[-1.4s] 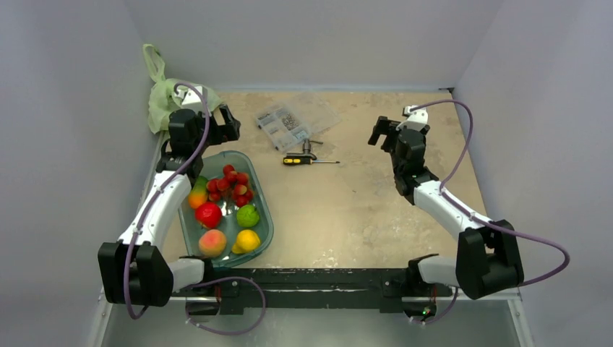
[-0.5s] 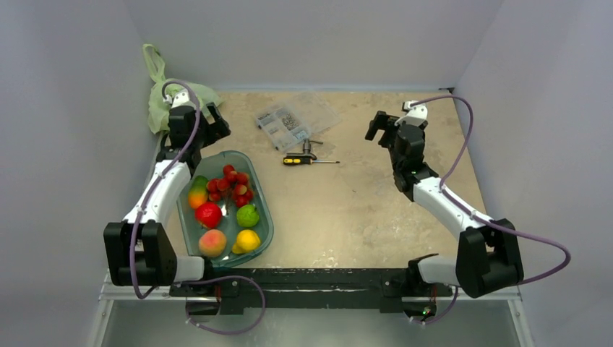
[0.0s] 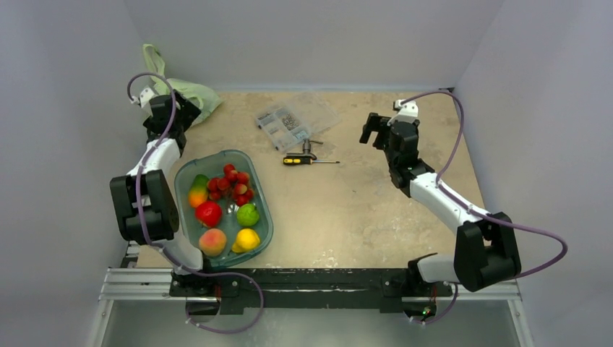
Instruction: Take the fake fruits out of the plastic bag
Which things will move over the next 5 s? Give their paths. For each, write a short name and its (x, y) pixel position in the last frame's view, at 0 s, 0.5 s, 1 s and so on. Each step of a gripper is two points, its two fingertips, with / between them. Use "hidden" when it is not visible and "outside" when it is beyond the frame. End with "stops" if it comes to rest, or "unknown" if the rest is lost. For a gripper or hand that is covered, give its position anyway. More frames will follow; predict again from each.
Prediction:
light green plastic bag: (178, 102) (180, 102) (181, 102) (183, 102) (193, 99) (217, 82) (284, 109) (325, 171) (334, 190) stops
robot's left gripper: (176, 127)/(194, 108) (161, 106)/(184, 93) (147, 87)/(169, 75) (155, 97)/(171, 81) (173, 101)/(173, 101) (186, 69)/(186, 68) (276, 83)/(276, 83) (332, 154)/(332, 154) (317, 163)/(329, 168) (311, 153)/(322, 161) (315, 157)/(327, 165)
robot's right gripper: (365, 126)/(393, 129) (362, 128)/(389, 131) (360, 126)/(387, 129) (358, 128)/(386, 130) (357, 128)/(385, 130) (362, 126)/(390, 129) (367, 124)/(395, 129) (365, 146)/(394, 150) (336, 180)/(361, 177) (358, 169)/(378, 174) (352, 169)/(366, 172)

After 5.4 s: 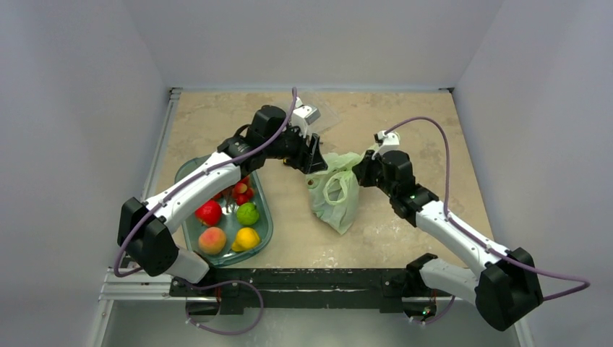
light green plastic bag: (335, 189) (325, 200) (320, 204) (319, 203) (320, 201) (324, 196) (322, 196) (323, 195) (328, 200) (327, 206) (323, 207)
robot's left gripper: (316, 159)/(327, 167) (318, 161)/(329, 168) (327, 173)/(328, 173) (328, 173)/(328, 173) (326, 171)/(326, 171) (316, 161)/(316, 162) (318, 161)/(319, 161) (319, 162)/(319, 162) (314, 158)/(314, 158) (319, 157)/(331, 167) (322, 168)/(333, 178)
robot's right gripper: (353, 168)/(354, 168) (328, 184)/(329, 184) (328, 184)/(329, 184) (324, 190)/(341, 186) (331, 184)/(336, 184) (349, 191)/(351, 191) (331, 180)/(348, 177) (336, 176)/(342, 174) (363, 187)/(364, 187) (338, 189)/(339, 188) (341, 186)/(342, 185)

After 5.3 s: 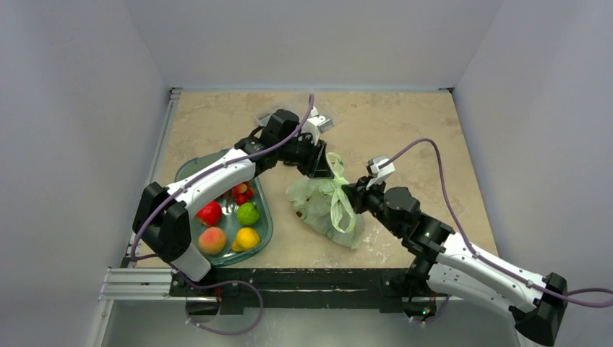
light green plastic bag: (324, 207) (324, 208) (328, 206) (335, 203) (334, 202) (331, 205) (331, 202) (331, 204) (338, 202) (336, 206) (326, 216)
robot's left gripper: (330, 172)/(333, 175) (331, 175)/(331, 175) (330, 173)/(330, 173) (323, 163)/(324, 163) (322, 162)/(322, 162) (323, 163)/(323, 164) (321, 162)/(321, 163) (321, 163)/(322, 163) (322, 162)/(322, 163) (319, 159)/(329, 167) (320, 159)/(333, 173)
robot's right gripper: (343, 186)/(344, 185) (334, 182)/(349, 176) (338, 178)/(341, 177) (376, 183)/(376, 183) (349, 177)/(366, 175) (334, 178)/(359, 170) (369, 175)/(371, 175) (338, 175)/(356, 169) (369, 174)/(370, 175) (361, 179)/(362, 179) (337, 190)/(338, 189)

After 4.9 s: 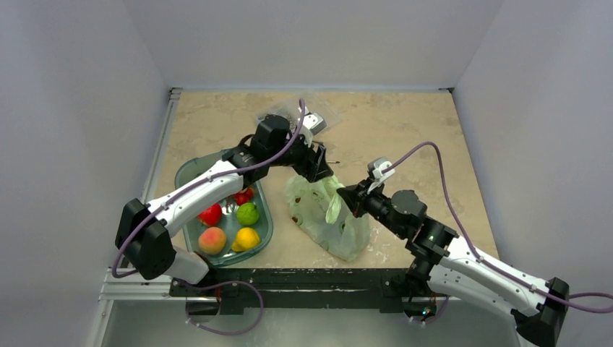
light green plastic bag: (327, 216) (326, 218) (326, 205) (326, 204) (326, 203) (326, 201) (351, 187) (343, 185) stops
robot's left gripper: (320, 159)/(333, 173) (326, 174)/(336, 185) (315, 164)/(316, 165) (313, 156)/(314, 157) (315, 157)/(316, 158) (314, 156)/(315, 156) (317, 153)/(319, 154) (289, 154)/(302, 161) (320, 214)/(333, 208) (336, 207)/(348, 196) (332, 200)/(345, 188)
robot's right gripper: (338, 188)/(339, 188) (337, 191)/(338, 190) (350, 188)/(351, 187) (359, 188)/(377, 188) (331, 175)/(361, 168) (363, 165)/(364, 165) (395, 166)/(396, 166) (368, 173)/(369, 173) (362, 179)/(363, 179) (359, 182)/(360, 182) (359, 183)/(360, 183)

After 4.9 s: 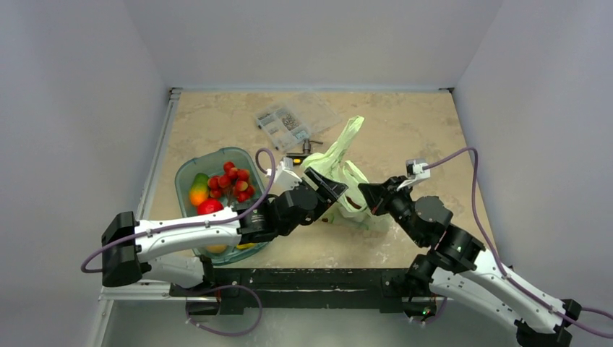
light green plastic bag: (345, 187) (344, 187) (343, 187) (344, 192) (346, 198) (345, 201) (344, 204) (343, 205) (341, 198) (339, 188) (330, 178)
robot's left gripper: (332, 199)/(345, 186) (337, 200)/(337, 200) (338, 182)/(338, 182) (331, 186)/(332, 186) (330, 188)/(330, 188) (330, 193)/(331, 193) (327, 196)/(327, 196) (324, 201)/(324, 201) (298, 197)/(298, 197) (290, 201)/(291, 201) (290, 211)/(299, 213)
robot's right gripper: (359, 184)/(360, 184) (358, 188)/(359, 188) (340, 212)/(341, 211) (325, 236)/(328, 233) (330, 212)/(345, 201) (335, 199)/(350, 193) (333, 199)/(347, 194) (342, 195)/(343, 194) (390, 159)/(392, 159) (398, 126)/(399, 126) (371, 136)/(373, 136)

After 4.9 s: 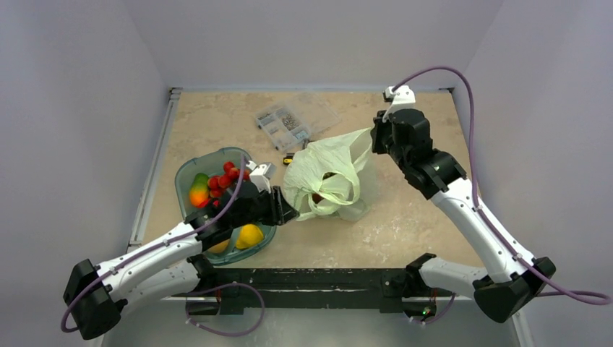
light green plastic bag: (329, 178) (330, 178) (327, 175) (323, 173) (322, 187) (320, 196) (317, 198) (316, 197) (320, 197) (324, 193) (323, 188)
robot's left gripper: (291, 212)/(298, 213) (288, 182)/(306, 195) (340, 185)/(359, 210) (337, 181)/(340, 184) (314, 177)/(315, 177) (288, 161)/(289, 161) (263, 176)/(290, 185) (265, 196)/(291, 203) (284, 165)/(309, 181) (287, 150)/(288, 150) (267, 160)/(291, 167)
robot's right gripper: (373, 131)/(374, 131) (355, 155)/(385, 152) (351, 166)/(376, 174) (357, 165)/(379, 175) (326, 180)/(342, 185) (350, 217)/(351, 217) (347, 210)/(349, 210) (331, 207)/(356, 204) (329, 205)/(347, 205) (361, 212)/(362, 212) (346, 208)/(348, 208)

